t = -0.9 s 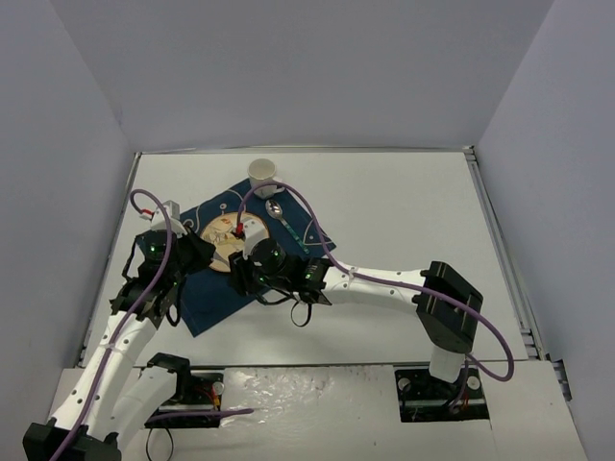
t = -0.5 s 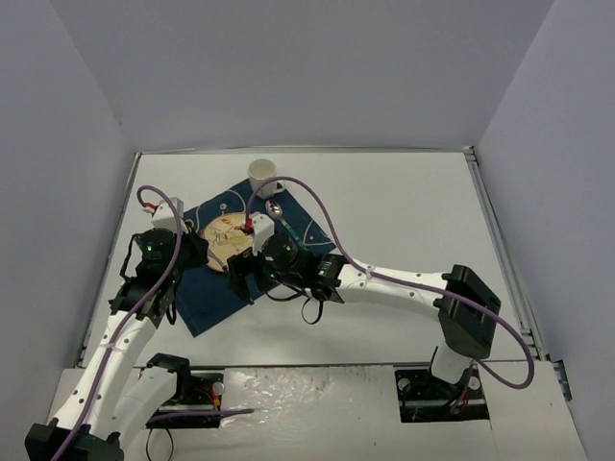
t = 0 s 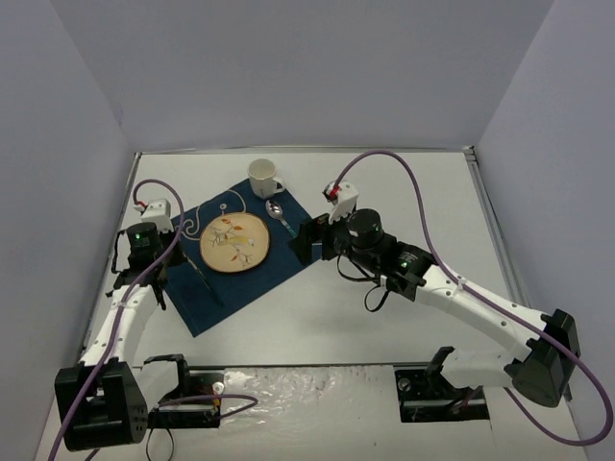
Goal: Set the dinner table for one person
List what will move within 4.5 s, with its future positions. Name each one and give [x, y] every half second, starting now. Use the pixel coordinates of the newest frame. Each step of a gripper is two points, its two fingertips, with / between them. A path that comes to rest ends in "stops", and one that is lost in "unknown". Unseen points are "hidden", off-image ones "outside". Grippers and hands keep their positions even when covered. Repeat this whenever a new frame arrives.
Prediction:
left gripper: [185, 254]/[182, 257] [183, 254]/[179, 257] [184, 251]/[180, 255] [184, 251]/[180, 256] [181, 250]/[174, 262] [174, 247]/[169, 267] [151, 200]/[127, 210] [140, 211]/[108, 220] [134, 227]/[101, 236] [127, 233]/[95, 244]
right gripper: [303, 263]/[327, 257] [329, 262]/[352, 258] [333, 260]/[356, 257] [335, 260]/[358, 258] [336, 262]/[359, 259] [337, 264]/[360, 261] [359, 246]/[381, 248] [416, 237]/[438, 249] [439, 244]/[460, 259] [441, 245]/[462, 261]

